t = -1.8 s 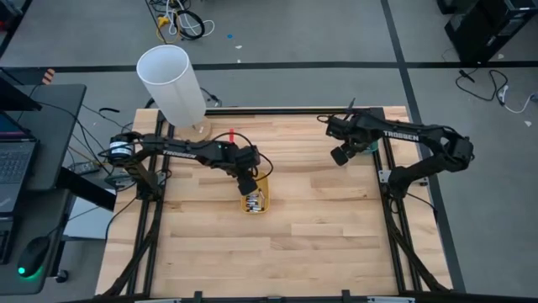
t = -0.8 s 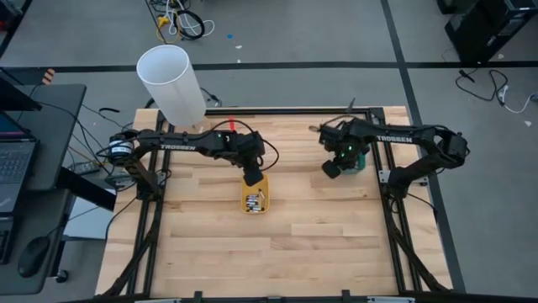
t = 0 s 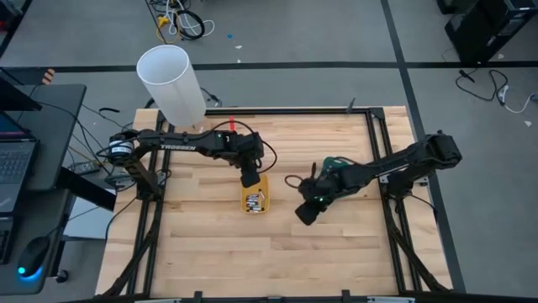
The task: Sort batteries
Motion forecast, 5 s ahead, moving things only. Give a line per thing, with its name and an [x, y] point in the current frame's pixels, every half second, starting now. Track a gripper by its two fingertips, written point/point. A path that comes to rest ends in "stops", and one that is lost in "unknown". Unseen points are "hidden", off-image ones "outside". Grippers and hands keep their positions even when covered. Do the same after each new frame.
green tray of batteries: [335, 176] [333, 178] [330, 180] [312, 188] [309, 191] [305, 194] [301, 195] [296, 194] [290, 194] [287, 192] [286, 190]
robot's left gripper: [253, 162]/[255, 168] [252, 164]/[254, 170] [237, 169]/[239, 175] [230, 173]/[232, 180] [231, 176]/[233, 183] [229, 190]/[232, 196] [245, 195]/[247, 200] [245, 197]/[247, 202] [247, 198]/[249, 203] [226, 194]/[229, 199] [236, 196]/[238, 201]
robot's right gripper: [304, 216]/[304, 215] [332, 174]/[332, 174] [318, 185]/[319, 185] [295, 204]/[295, 204] [293, 199]/[293, 199] [344, 180]/[344, 179] [320, 198]/[320, 198] [310, 194]/[310, 194] [299, 183]/[299, 183] [314, 208]/[314, 208] [293, 212]/[293, 212]

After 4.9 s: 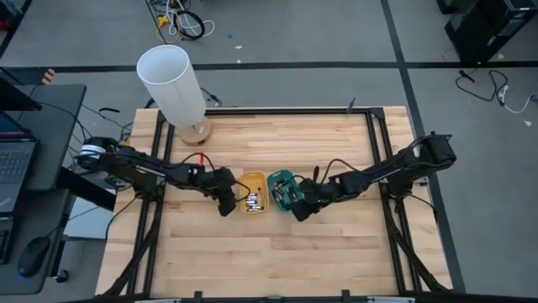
robot's left gripper: [235, 196]/[237, 200] [237, 192]/[239, 197] [240, 186]/[242, 191] [244, 182]/[246, 187] [242, 191]/[244, 195] [240, 193]/[242, 197] [234, 192]/[236, 197] [232, 168]/[235, 173] [241, 168]/[243, 172] [245, 173]/[247, 177] [244, 174]/[247, 178]
robot's right gripper: [296, 212]/[296, 212] [290, 217]/[290, 217] [315, 191]/[315, 191] [317, 192]/[317, 192] [304, 189]/[304, 189] [298, 178]/[298, 178] [299, 180]/[299, 180] [299, 183]/[299, 183] [299, 185]/[299, 185] [299, 184]/[299, 184] [301, 202]/[301, 202]

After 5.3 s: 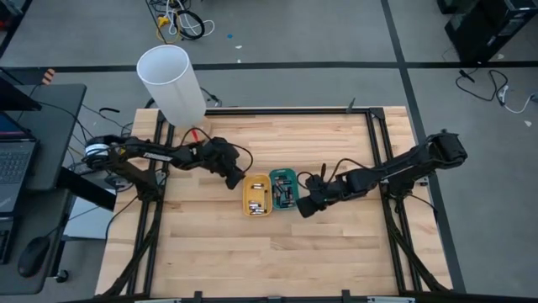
robot's left gripper: [245, 174]/[247, 178] [241, 177]/[242, 180] [240, 216]/[240, 216] [251, 224]/[251, 224] [254, 214]/[254, 214] [251, 224]/[251, 224] [249, 209]/[249, 209] [236, 193]/[236, 193] [236, 191]/[236, 192] [234, 188]/[234, 188] [246, 191]/[246, 191]
robot's right gripper: [302, 208]/[302, 208] [299, 208]/[299, 208] [300, 206]/[300, 206] [301, 206]/[301, 206] [302, 206]/[302, 206] [294, 185]/[294, 185] [297, 175]/[302, 172] [291, 185]/[298, 181] [298, 185]/[301, 183] stops

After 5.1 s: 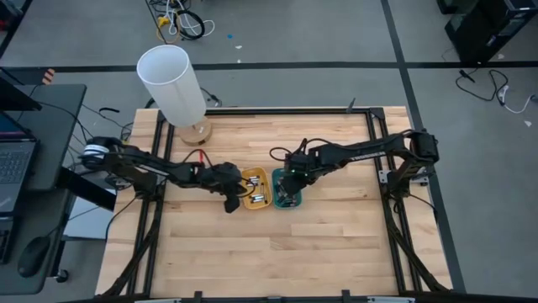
robot's left gripper: [247, 191]/[247, 191] [248, 187]/[248, 187] [231, 180]/[231, 181] [243, 181]/[243, 181] [245, 182]/[245, 183] [241, 174]/[241, 175] [239, 154]/[240, 154] [220, 147]/[221, 147] [223, 154]/[223, 155] [208, 155]/[208, 155] [217, 180]/[217, 180]
robot's right gripper: [297, 184]/[300, 182] [299, 176]/[303, 174] [320, 165]/[323, 163] [318, 165]/[322, 163] [319, 164]/[322, 162] [313, 153]/[313, 152] [328, 141]/[328, 141] [345, 157]/[345, 157] [332, 165]/[332, 165] [334, 168]/[334, 168] [332, 176]/[332, 176]

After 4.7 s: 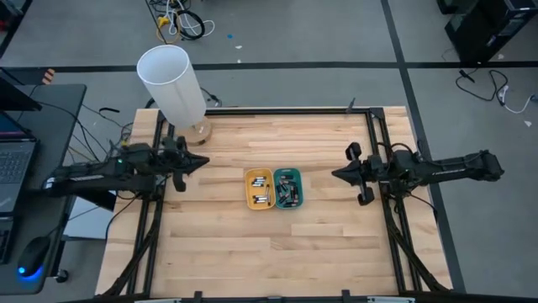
robot's left gripper: [210, 160]/[210, 160] [217, 172]/[217, 173] [213, 173]/[213, 174] [206, 171]/[206, 172] [211, 174]/[211, 174] [214, 181]/[214, 182] [212, 178]/[212, 178] stops

